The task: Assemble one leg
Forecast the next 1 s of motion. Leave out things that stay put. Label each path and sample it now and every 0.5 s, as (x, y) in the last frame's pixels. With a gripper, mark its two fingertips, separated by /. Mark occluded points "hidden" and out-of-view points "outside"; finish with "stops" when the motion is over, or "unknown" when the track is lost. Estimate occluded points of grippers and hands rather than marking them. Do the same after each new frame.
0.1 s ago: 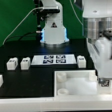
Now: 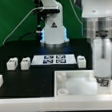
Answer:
robot gripper: (100, 82)/(102, 77) (97, 81)/(102, 75) (97, 84)/(99, 73)

